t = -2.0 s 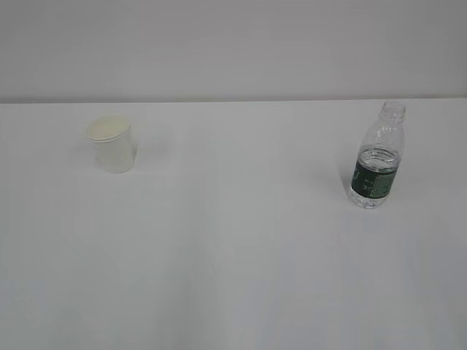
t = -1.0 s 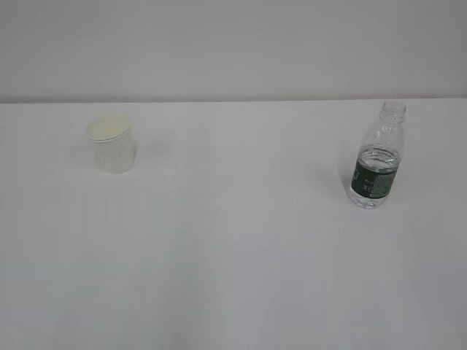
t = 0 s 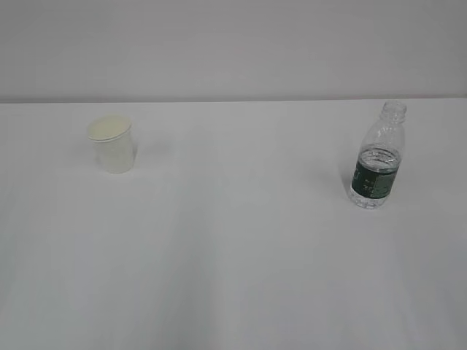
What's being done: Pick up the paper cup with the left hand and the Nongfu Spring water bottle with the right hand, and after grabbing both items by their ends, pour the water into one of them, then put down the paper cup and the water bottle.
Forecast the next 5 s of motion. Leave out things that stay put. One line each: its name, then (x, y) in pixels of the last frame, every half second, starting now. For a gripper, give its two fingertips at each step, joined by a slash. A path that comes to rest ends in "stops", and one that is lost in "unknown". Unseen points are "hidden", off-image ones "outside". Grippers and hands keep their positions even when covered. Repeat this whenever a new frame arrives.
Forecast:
robot's left gripper: outside outside outside outside (6, 80)/(43, 79) (16, 98)/(52, 98) (28, 124)/(61, 126) (65, 159)/(95, 163) (71, 160)/(100, 166) stops
robot's right gripper: outside outside outside outside outside outside (446, 130)/outside (402, 171)/(439, 167) (381, 197)/(418, 193) (360, 189)/(403, 185) (351, 184)/(391, 181)

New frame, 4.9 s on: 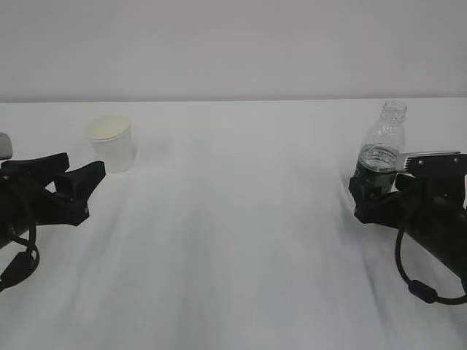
clear water bottle with green label: (378, 157) (378, 157) (380, 157) (382, 156) (382, 156) (381, 156) (381, 157) (385, 158) (396, 156) (403, 161) (403, 163)
robot's left gripper: (72, 160)/(101, 167) (72, 160)/(101, 167) (72, 160)/(101, 167) (72, 161)/(101, 167) (72, 161)/(101, 167) (72, 161)/(101, 167) (74, 161)/(103, 168) (78, 162)/(105, 169) (81, 162)/(103, 168) (68, 160)/(92, 163) (58, 162)/(82, 164)
robot's right gripper: (352, 185)/(392, 181) (355, 168)/(395, 167) (353, 168)/(391, 168) (353, 163)/(390, 164) (357, 163)/(385, 163) (355, 164)/(380, 163) (352, 165)/(377, 163) (355, 169)/(380, 164) (368, 166)/(395, 161) (374, 174)/(401, 168) (373, 174)/(401, 169)

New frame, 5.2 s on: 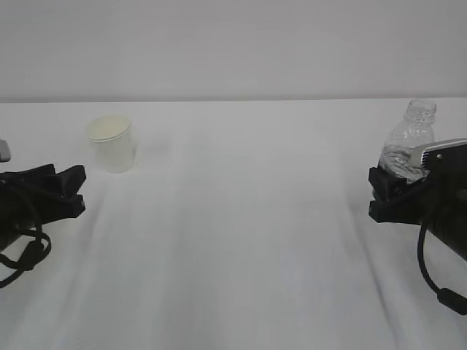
white paper cup: (112, 144) (112, 144) (112, 144) (112, 144) (112, 144) (112, 144) (113, 144) (114, 144) (117, 143) (123, 143) (147, 159)
robot's left gripper: (60, 171)/(84, 172) (88, 174)/(128, 178) (99, 169)/(136, 172) (93, 171)/(130, 173) (100, 157)/(135, 158) (106, 150)/(139, 152) (109, 146)/(140, 147) (111, 144)/(139, 145) (114, 144)/(136, 145) (119, 144)/(139, 145) (130, 152)/(150, 157)

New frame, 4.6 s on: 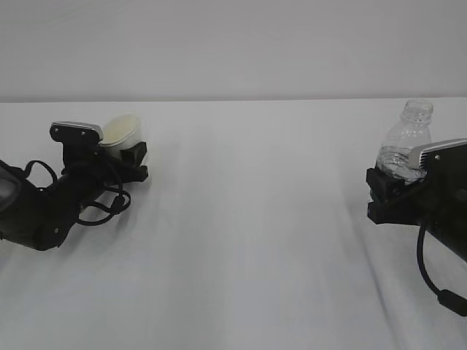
white paper cup: (124, 143) (156, 165) (199, 191) (240, 209) (279, 206) (294, 215) (296, 204) (303, 212) (310, 220) (315, 227) (317, 230)
clear water bottle with green label: (400, 163) (398, 164) (400, 170) (417, 156) (412, 167) (414, 173) (414, 177) (416, 178) stops
robot's left gripper: (125, 144)/(145, 147) (150, 157)/(168, 164) (211, 190)/(224, 203) (253, 212)/(265, 229) (292, 204)/(304, 222) (305, 212)/(316, 233) (306, 199)/(317, 220) (331, 199)/(344, 223) (326, 213)/(338, 236) (327, 217)/(339, 240) (329, 225)/(342, 249)
robot's right gripper: (371, 175)/(398, 169) (373, 174)/(400, 169) (370, 184)/(397, 178) (385, 166)/(415, 159) (380, 182)/(408, 175) (384, 187)/(412, 178) (385, 190)/(412, 175) (388, 191)/(415, 174) (395, 191)/(421, 171) (397, 191)/(421, 169) (398, 192)/(420, 168)

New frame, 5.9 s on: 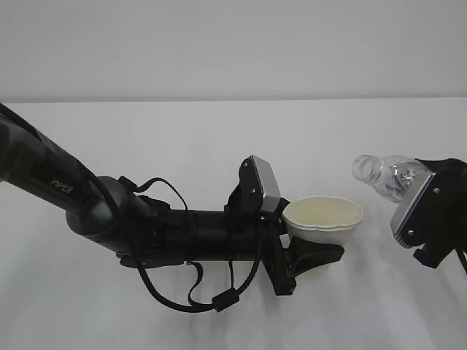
white paper cup: (319, 237) (320, 240) (320, 241) (323, 242) (324, 243) (323, 242) (323, 242) (324, 243) stops
clear water bottle with green label: (413, 184) (414, 180) (414, 179) (413, 178) (413, 178) (412, 178) (410, 176) stops
robot's left gripper: (328, 227)/(340, 251) (329, 230)/(341, 254) (329, 232)/(341, 256) (333, 236)/(345, 260) (333, 235)/(345, 260) (333, 234)/(345, 258) (333, 234)/(345, 258) (334, 235)/(346, 259) (334, 237)/(346, 262) stops
robot's right gripper: (401, 192)/(418, 165) (406, 186)/(421, 158) (407, 186)/(420, 157) (408, 186)/(419, 157) (408, 183)/(419, 154) (408, 183)/(417, 155) (406, 181)/(415, 153) (406, 179)/(413, 151) stops

